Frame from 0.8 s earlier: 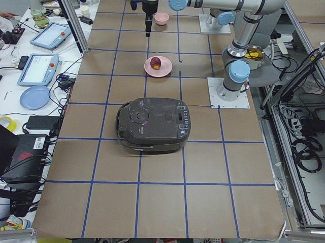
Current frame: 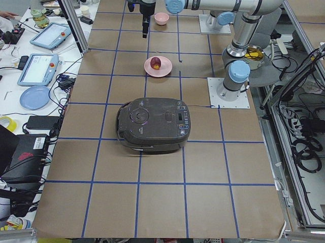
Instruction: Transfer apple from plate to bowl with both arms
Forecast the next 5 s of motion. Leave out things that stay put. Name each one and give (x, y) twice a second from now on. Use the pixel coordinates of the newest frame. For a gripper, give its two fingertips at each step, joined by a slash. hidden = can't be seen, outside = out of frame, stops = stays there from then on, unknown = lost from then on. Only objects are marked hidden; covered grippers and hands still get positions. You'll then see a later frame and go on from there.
left gripper: (144, 38)/(145, 33) (146, 37)/(146, 33) (147, 36)/(147, 32) (147, 36)/(148, 32) (147, 36)/(148, 32) (147, 41)/(148, 37) (148, 48)/(148, 43) (151, 56)/(152, 51) (153, 62)/(154, 57) (153, 65)/(154, 59) (153, 67)/(154, 62)

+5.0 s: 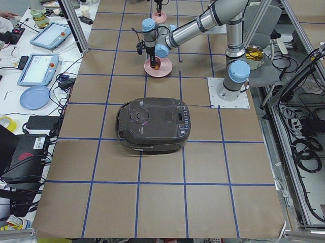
red apple: (155, 63) (153, 56) (151, 50) (152, 46) (154, 40) (155, 35) (157, 36) stops
small pink bowl: (159, 17) hidden hidden (159, 38) stops
left gripper: (153, 67)/(154, 62) (150, 60)/(151, 55) (149, 54)/(149, 49) (149, 51)/(150, 46) (152, 44)/(152, 39) (154, 38)/(155, 34) (158, 39)/(158, 35) (159, 39)/(159, 34) (157, 39)/(157, 34) (153, 41)/(153, 37) (149, 43)/(149, 39)
right gripper: (159, 16)/(159, 14) (159, 23)/(159, 21) (159, 30)/(159, 27) (159, 35)/(159, 32) (159, 29)/(159, 26) (159, 24)/(159, 21) outside outside outside outside outside

